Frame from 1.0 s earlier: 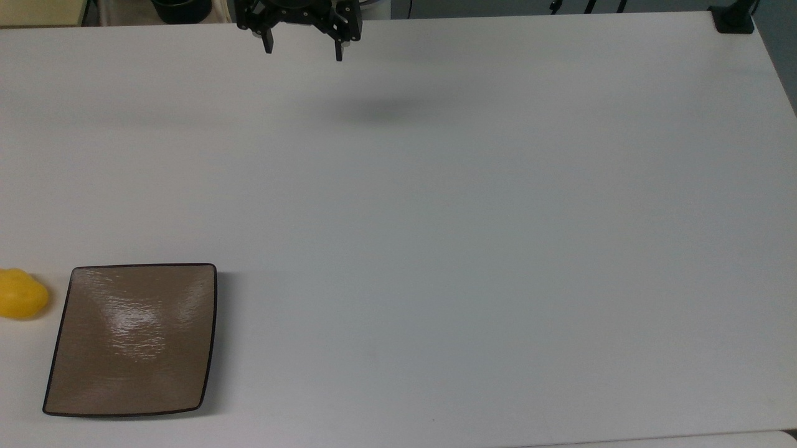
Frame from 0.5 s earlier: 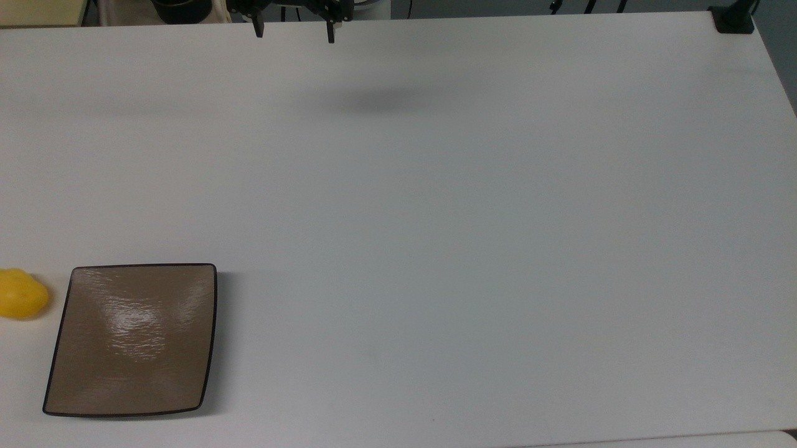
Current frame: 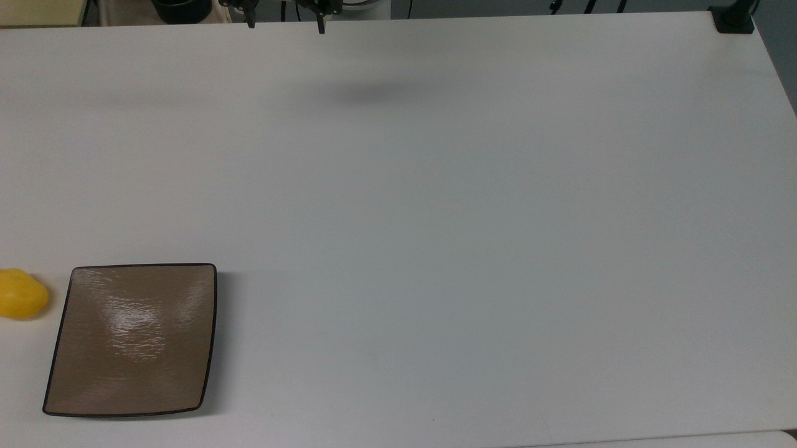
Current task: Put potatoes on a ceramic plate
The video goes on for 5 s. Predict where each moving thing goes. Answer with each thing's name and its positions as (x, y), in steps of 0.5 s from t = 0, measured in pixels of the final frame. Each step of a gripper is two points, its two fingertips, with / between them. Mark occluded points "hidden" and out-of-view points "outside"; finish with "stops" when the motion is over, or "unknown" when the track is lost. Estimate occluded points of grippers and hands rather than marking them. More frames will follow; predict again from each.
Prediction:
gripper: (255, 24)/(319, 29) (226, 19)/(287, 35) (156, 25)/(198, 60) (96, 73)/(106, 112) (69, 145)/(38, 185) (38, 190)/outside (28, 239)/outside (35, 248)/outside (34, 265)/outside (34, 271)/outside (26, 280)/outside

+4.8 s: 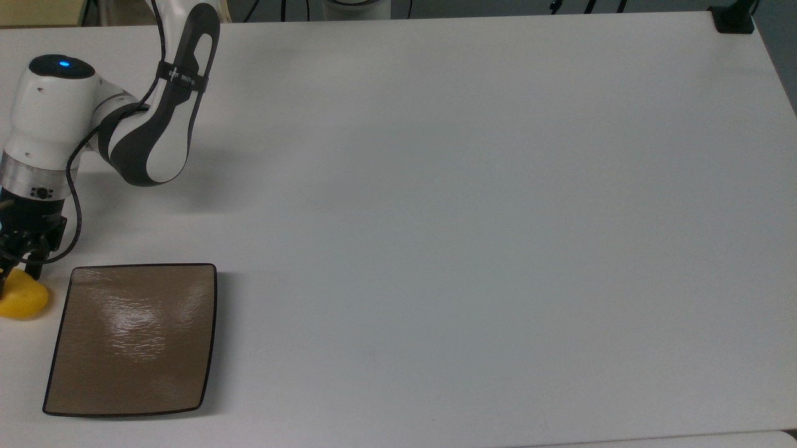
yellow potato: (16, 294) (16, 295) (3, 288) (0, 288) (53, 298) (118, 311) (128, 295) (136, 281) stops
brown square ceramic plate: (133, 340) (133, 340) (133, 340) (133, 340) (133, 340) (133, 340) (130, 315) (127, 294) stops
gripper: (31, 276)/outside (26, 280)/outside outside outside (45, 281)/(22, 299) (113, 286)/(105, 312) (118, 277)/(109, 312) (132, 180)/(160, 219) (131, 131)/(176, 161) (168, 36)/(233, 50) (248, 30)/(313, 38)

